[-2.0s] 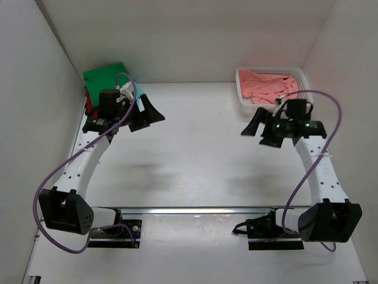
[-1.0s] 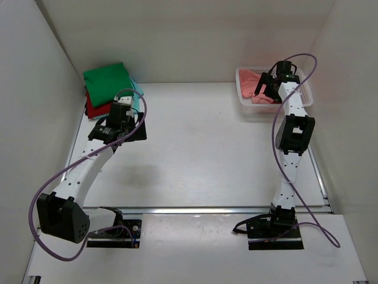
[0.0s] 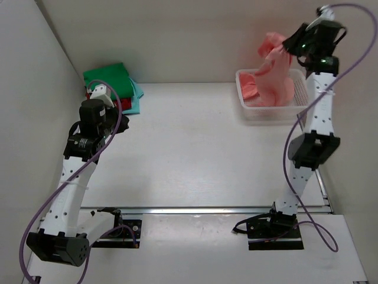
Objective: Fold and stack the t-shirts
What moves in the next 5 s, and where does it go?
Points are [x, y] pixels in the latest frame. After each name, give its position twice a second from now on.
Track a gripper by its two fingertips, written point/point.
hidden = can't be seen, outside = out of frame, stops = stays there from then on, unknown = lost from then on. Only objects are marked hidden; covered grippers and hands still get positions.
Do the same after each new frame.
pink t-shirt: [271, 77] [224, 94] [196, 153] [195, 156] [195, 156] [192, 157] [189, 147] [197, 99] [174, 110] [176, 144] [159, 80]
robot's left gripper: [128, 118]/[128, 118] [124, 123]/[127, 122] [141, 151]/[142, 151] [162, 188]/[171, 184] [174, 193]/[179, 192] [163, 192]/[163, 192] [150, 183]/[150, 183] [122, 73]/[122, 73] [96, 65]/[96, 65] [126, 68]/[126, 68] [82, 42]/[82, 42]
robot's right gripper: [283, 42]/[284, 42] [231, 38]/[233, 37] [185, 124]/[193, 123] [230, 122]/[242, 124] [248, 139]/[263, 142] [248, 138]/[263, 141] [243, 139]/[245, 139] [283, 50]/[285, 50] [266, 70]/[268, 70] [232, 77]/[234, 77] [255, 52]/[257, 52]

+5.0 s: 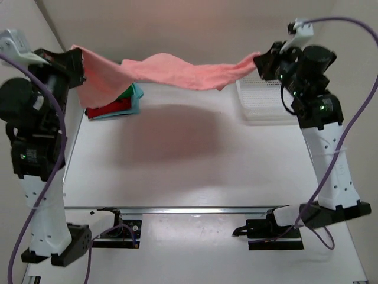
pink t-shirt: [157, 75] [167, 114] [180, 150] [183, 159] [183, 157] stops
robot's left gripper: [83, 49]/[83, 49] [124, 160]/[124, 160] [134, 177]/[134, 177] [128, 166]/[128, 166] [125, 158]/[127, 157] [118, 153]/[125, 148] [121, 170]/[131, 164] [128, 163]/[128, 163] [121, 152]/[121, 152] [123, 164]/[131, 159] [131, 164]/[131, 164]
robot's right gripper: [253, 58]/[256, 58] [246, 160]/[248, 160] [248, 182]/[249, 182] [258, 179]/[259, 180] [259, 178]/[262, 179] [261, 156]/[268, 160] [255, 170]/[264, 175] [256, 173]/[257, 174] [259, 170]/[263, 173] [260, 168]/[267, 172] [257, 171]/[264, 175]

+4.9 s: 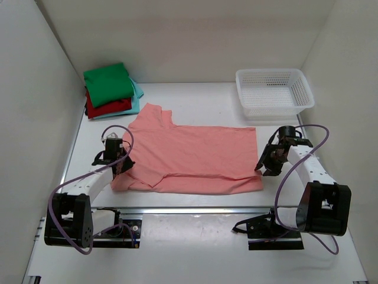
robot's left gripper: [131, 164]/[131, 164] [125, 151]/[125, 151] [125, 151]/[125, 151] [125, 151]/[125, 151] [122, 152]/[122, 152] [122, 152]/[122, 152] [121, 147]/[121, 147] [114, 147]/[123, 140] [134, 166]/[142, 162] [136, 177]/[143, 173] [133, 176]/[142, 171]
robot's right gripper: [257, 170]/[264, 174] [258, 175]/[260, 176] [251, 172]/[261, 179] [253, 178]/[254, 179] [252, 195]/[254, 196] [256, 189]/[257, 190] [253, 177]/[255, 180] [255, 155]/[261, 162] [232, 164]/[239, 169] [235, 167]/[244, 172] [240, 167]/[251, 173]

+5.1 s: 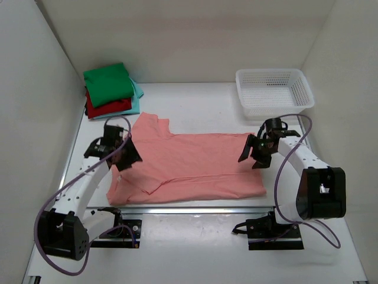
pink t-shirt: [184, 164] [184, 164] [184, 164] [184, 164] [184, 164] [184, 164] [186, 164] [187, 169] [188, 174] stops
robot's left gripper: [132, 166]/[141, 160] [125, 128]/[136, 124] [134, 126]/[139, 125] [138, 127]/[138, 127] [139, 129]/[139, 129] [136, 128]/[136, 128] [131, 135]/[131, 135] [134, 151]/[134, 151] [128, 160]/[128, 160] [125, 168]/[125, 168] [122, 174]/[124, 173]
robot's right gripper: [239, 161]/[252, 167] [242, 144]/[254, 150] [245, 145]/[256, 151] [249, 136]/[261, 143] [248, 130]/[258, 136] [251, 132]/[252, 133] [257, 128]/[258, 129] [256, 145]/[258, 146] [263, 150]/[264, 151] [263, 158]/[264, 159] [261, 164]/[266, 168]

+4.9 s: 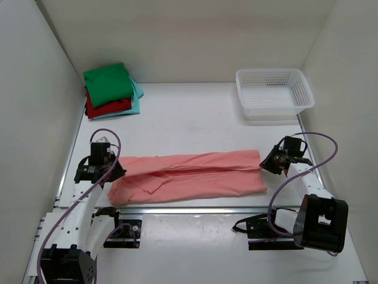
pink t-shirt: [188, 177] [188, 177] [193, 170] [208, 151] [206, 151] [191, 151] [183, 147] stops
robot's left gripper: [123, 172]/[123, 172] [129, 175]/[136, 170] [151, 162]/[157, 160] [177, 115]/[182, 113] [177, 114]/[183, 112] [174, 112]/[180, 109] [179, 107]/[186, 104] [175, 88]/[183, 85] [134, 121]/[146, 119] [155, 197]/[166, 193] [165, 203]/[165, 203]
robot's right gripper: [261, 164]/[264, 166] [253, 141]/[260, 144] [237, 160]/[243, 162] [221, 180]/[226, 181] [239, 169]/[245, 171] [205, 188]/[210, 188] [183, 188]/[187, 187] [187, 174]/[192, 173] [214, 161]/[226, 160] [207, 195]/[219, 193] [206, 202]/[208, 202]

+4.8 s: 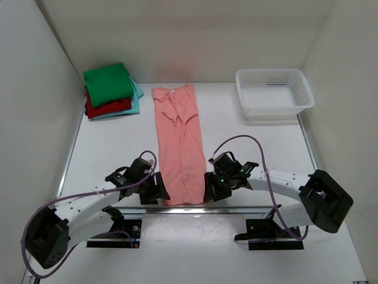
pink t-shirt: [181, 146] [182, 149] [182, 139] [181, 130] [181, 129] [180, 129] [180, 128] [180, 128] [180, 131] [181, 138] [183, 145]
robot's left gripper: [158, 202]/[169, 198] [164, 208]/[164, 208] [162, 167]/[162, 167] [162, 139]/[162, 139] [151, 132]/[158, 126] [158, 170]/[165, 164] [161, 165]/[167, 160] [157, 169]/[161, 165] [159, 165]/[161, 163] [158, 184]/[158, 184] [161, 181]/[161, 181]
robot's right gripper: [204, 200]/[213, 200] [208, 209]/[209, 209] [205, 161]/[206, 161] [205, 137]/[206, 137] [206, 123]/[215, 123] [204, 161]/[214, 163] [203, 160]/[212, 164] [199, 160]/[208, 164] [197, 162]/[199, 163] [203, 183]/[204, 184] [208, 185]/[209, 185]

